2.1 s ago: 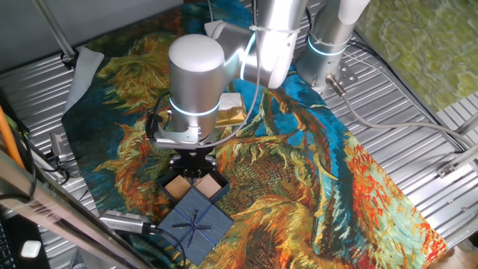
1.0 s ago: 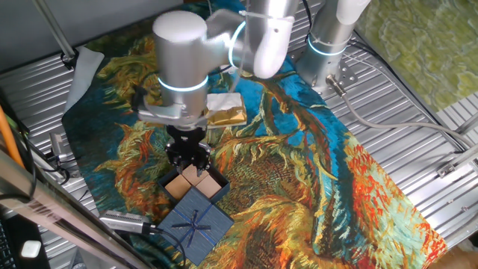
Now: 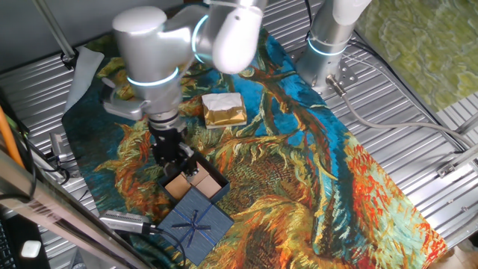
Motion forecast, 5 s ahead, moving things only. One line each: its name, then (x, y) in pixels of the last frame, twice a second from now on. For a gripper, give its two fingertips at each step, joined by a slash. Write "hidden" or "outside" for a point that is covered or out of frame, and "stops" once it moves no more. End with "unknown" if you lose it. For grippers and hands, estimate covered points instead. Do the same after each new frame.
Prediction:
gripper: (188, 181)/(171, 175) (183, 185)/(168, 178) (181, 186)/(170, 179) (185, 190)/(175, 182) (187, 191)/(178, 184) (192, 192)/(183, 185) (194, 194)/(186, 187) (195, 195)/(187, 188) (198, 196)/(190, 189) (199, 197)/(191, 190) (198, 197)/(193, 192)

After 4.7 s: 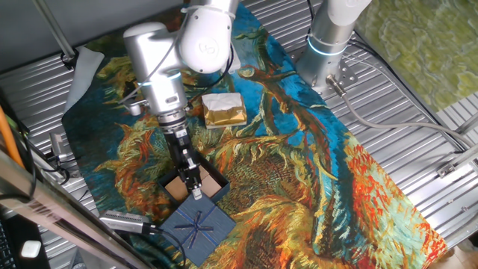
blue gift box lid with ribbon bow: (197, 228) (197, 228) (197, 227) (196, 226) (195, 224) (194, 213) (192, 203) (192, 195) (192, 189) (192, 185) (193, 182)
gripper: (199, 197)/(192, 191) (198, 196)/(194, 192) (198, 196)/(194, 192) (197, 195)/(194, 191) (197, 194)/(194, 190) (195, 185)/(192, 182) (192, 173)/(189, 170) (191, 161)/(188, 159) (191, 157)/(188, 155) (190, 155)/(188, 153) (191, 149)/(188, 148)

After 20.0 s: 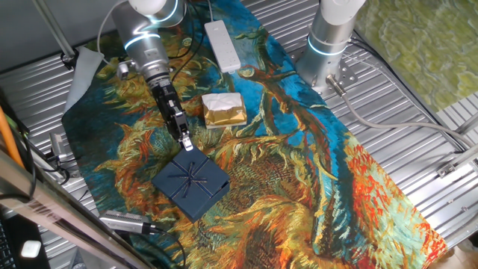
gripper: (190, 150)/(188, 151) (190, 150)/(187, 151) (190, 150)/(187, 151) (190, 149)/(186, 151) (191, 146)/(186, 148) (191, 140)/(185, 141) (191, 140)/(186, 141) (192, 149)/(189, 148) (195, 156)/(192, 155) (196, 157)/(196, 157) (197, 158)/(197, 158)

